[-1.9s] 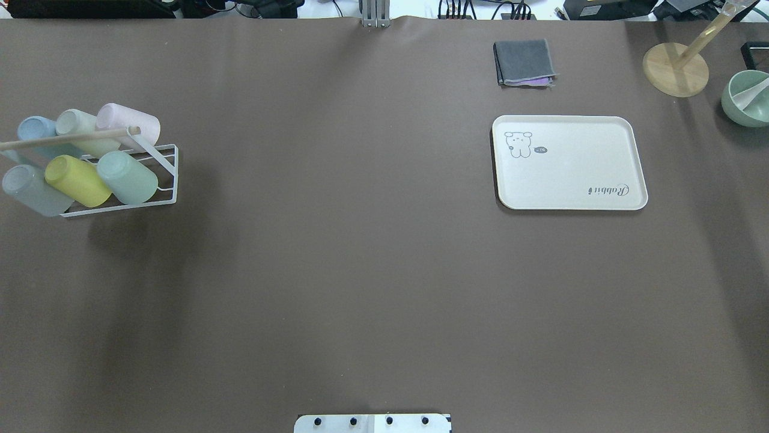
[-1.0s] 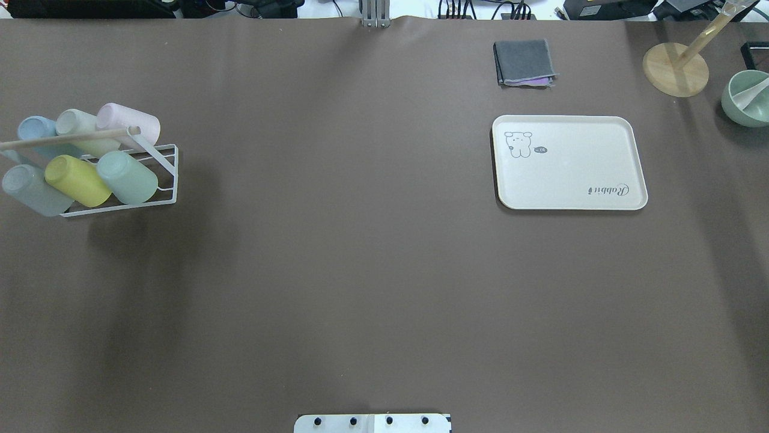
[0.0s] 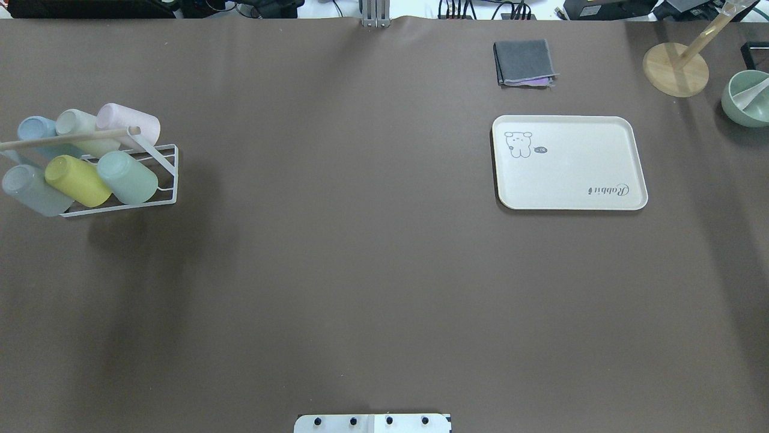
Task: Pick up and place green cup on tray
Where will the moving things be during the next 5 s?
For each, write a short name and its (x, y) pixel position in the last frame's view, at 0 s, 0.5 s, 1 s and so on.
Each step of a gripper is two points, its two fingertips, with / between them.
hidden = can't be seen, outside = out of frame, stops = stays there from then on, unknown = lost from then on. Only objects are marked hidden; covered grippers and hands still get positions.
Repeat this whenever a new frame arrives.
robot's left gripper: outside outside outside (4, 137)/(52, 187) (92, 170)/(120, 224) (120, 175)/(134, 229) (138, 187)/(138, 237) (129, 191)/(110, 234) (133, 190)/(100, 227) (140, 180)/(103, 213) (142, 180)/(102, 211)
robot's right gripper: outside outside outside outside (723, 159)/(758, 156) (662, 141)/(694, 139) (644, 151)/(674, 148) (629, 152)/(652, 150) (630, 153)/(641, 152) stops

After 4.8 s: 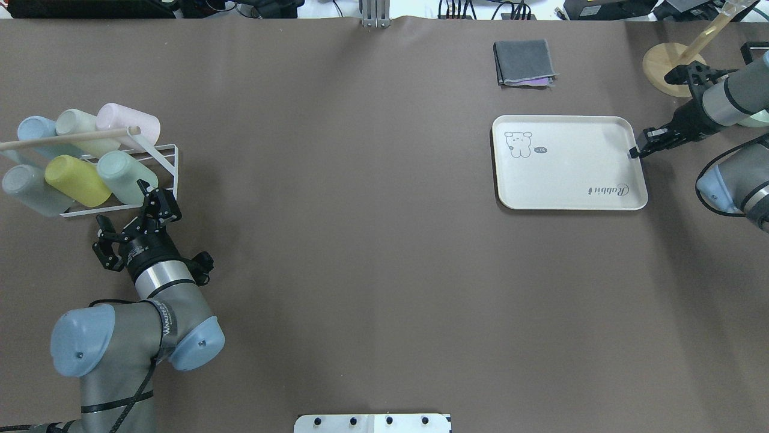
white rabbit tray: (568, 162) (571, 169) (573, 175) (522, 176) (456, 175) (391, 175) (376, 181) (361, 188) (353, 191) stops
robot's left gripper: (141, 181)/(103, 213) (145, 177)/(101, 204) (144, 178)/(98, 204) (145, 176)/(99, 201) (140, 171)/(95, 195) (134, 157)/(91, 184) (134, 158)/(91, 183) (135, 159)/(92, 184) (135, 159)/(93, 183) (129, 160)/(96, 178) (129, 157)/(97, 176)
robot's right gripper: (631, 155)/(639, 154) (631, 155)/(635, 154) (629, 153)/(631, 153) (596, 142)/(597, 142) (529, 140)/(531, 140) (458, 157)/(460, 158) (429, 168)/(431, 168) (439, 171)/(451, 172) (521, 121)/(561, 125) (699, 109)/(740, 100) outside

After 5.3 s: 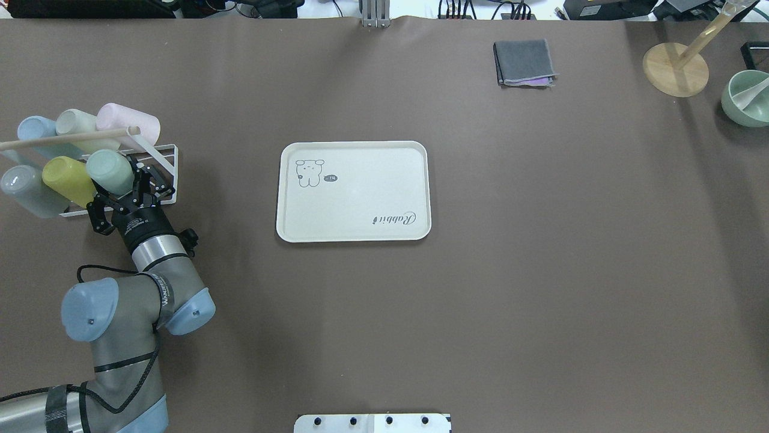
mint green cup: (114, 174) (116, 170) (120, 165) (114, 158) (101, 154) (95, 152) (96, 148) (105, 143) (115, 139) (123, 137) (131, 136)
robot's left gripper: (129, 154)/(97, 173) (132, 152)/(100, 171) (144, 150)/(111, 168) (134, 141)/(101, 159) (120, 137)/(87, 156) (115, 133)/(81, 153) (123, 126)/(89, 146) (134, 114)/(107, 138) (125, 132)/(105, 161) (112, 130)/(103, 166) (110, 119)/(110, 159)

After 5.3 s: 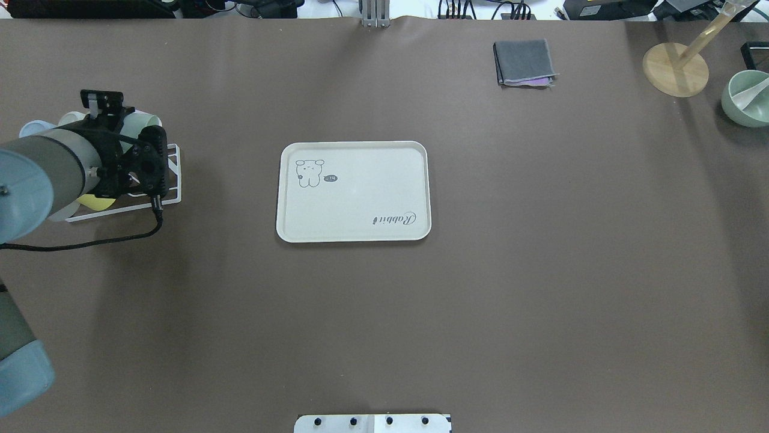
mint green cup: (136, 135) (192, 116) (253, 107) (314, 120) (351, 128) (378, 145) (386, 165) (381, 170) (374, 168) (368, 168) (362, 169)
robot's left gripper: (130, 110)/(133, 151) (176, 87)/(184, 129) (250, 86)/(264, 125) (306, 111)/(325, 142) (349, 121)/(370, 148) (372, 137)/(394, 163) (382, 161)/(403, 186) (374, 163)/(395, 186) (367, 161)/(390, 181) (366, 159)/(388, 179) (356, 162)/(378, 182)

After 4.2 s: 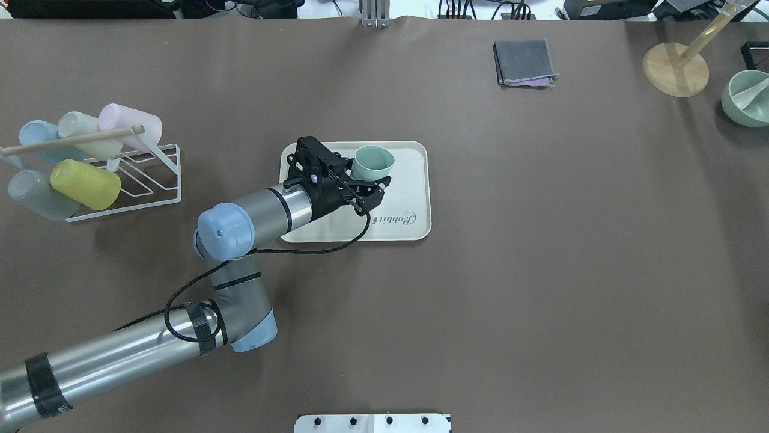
mint green cup: (371, 167) (366, 168) (360, 169) (358, 172) (356, 174) stops
robot's left gripper: (367, 160)/(389, 180) (362, 160)/(385, 180) (355, 162)/(377, 183) (352, 164)/(373, 185) (349, 168)/(370, 189) (349, 168)/(372, 191) (347, 168)/(374, 194) (354, 159)/(384, 189) (370, 133)/(402, 163) (379, 109)/(412, 141) (361, 66)/(393, 99)

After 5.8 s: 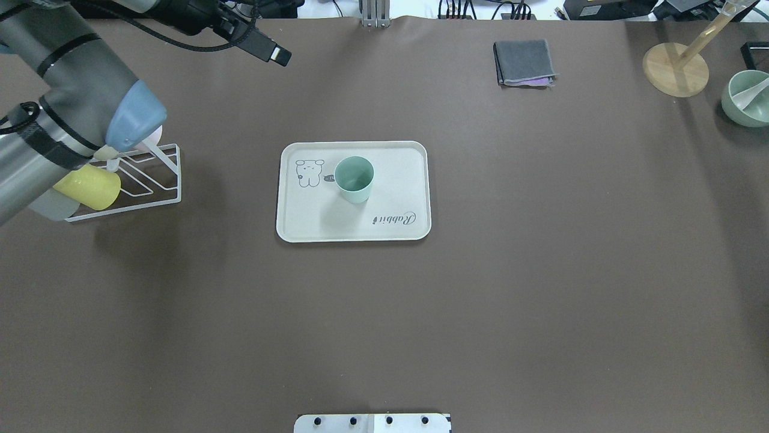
robot's left gripper: (258, 38)/(288, 62) (183, 49)/(213, 70) (67, 75)/(95, 86) outside outside outside outside outside outside outside outside

